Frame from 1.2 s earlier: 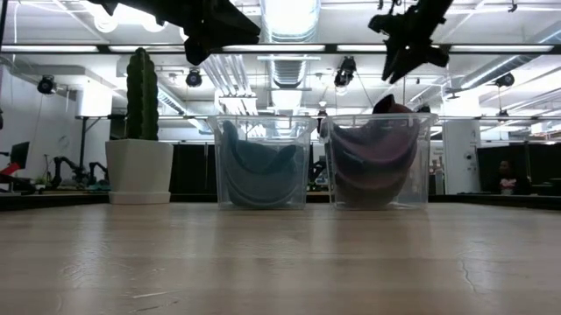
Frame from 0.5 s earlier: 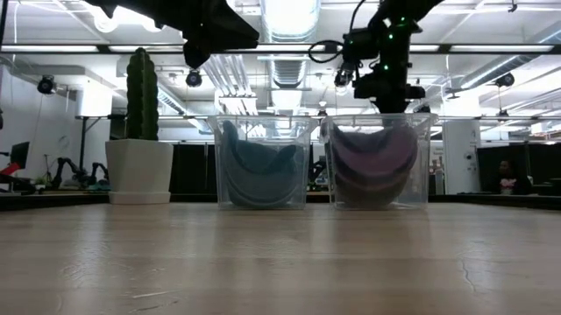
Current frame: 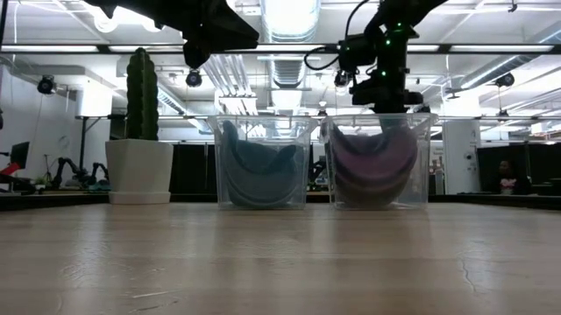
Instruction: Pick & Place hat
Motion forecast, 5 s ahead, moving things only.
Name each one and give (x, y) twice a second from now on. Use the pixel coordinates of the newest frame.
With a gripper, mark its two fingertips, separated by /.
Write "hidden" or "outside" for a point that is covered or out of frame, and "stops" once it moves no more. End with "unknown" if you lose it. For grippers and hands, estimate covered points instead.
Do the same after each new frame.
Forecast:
robot's left gripper: (256, 42)/(258, 35) (256, 42)/(258, 36) (256, 42)/(258, 36) (255, 40)/(257, 34) (206, 4)/outside (181, 17)/(179, 9) (163, 34)/(161, 26) (152, 43)/(149, 36) (149, 71)/(145, 65) (146, 63)/(143, 57) (145, 70)/(142, 65)
robot's right gripper: (387, 139)/(387, 139) (386, 146)/(386, 146) (383, 98)/(384, 98) (405, 30)/(405, 30) (414, 34)/(414, 34) (424, 56)/(424, 56) (408, 66)/(408, 66) (410, 80)/(410, 80) (414, 50)/(414, 50) (436, 35)/(436, 35) (440, 57)/(440, 57)

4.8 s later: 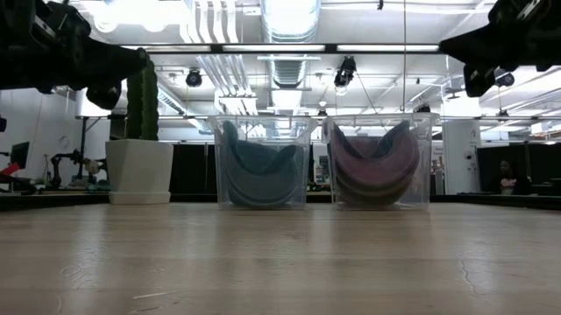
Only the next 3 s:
robot's right gripper: (441, 46)/(441, 46) (442, 63)/(442, 64) (442, 70)/(442, 70) stops

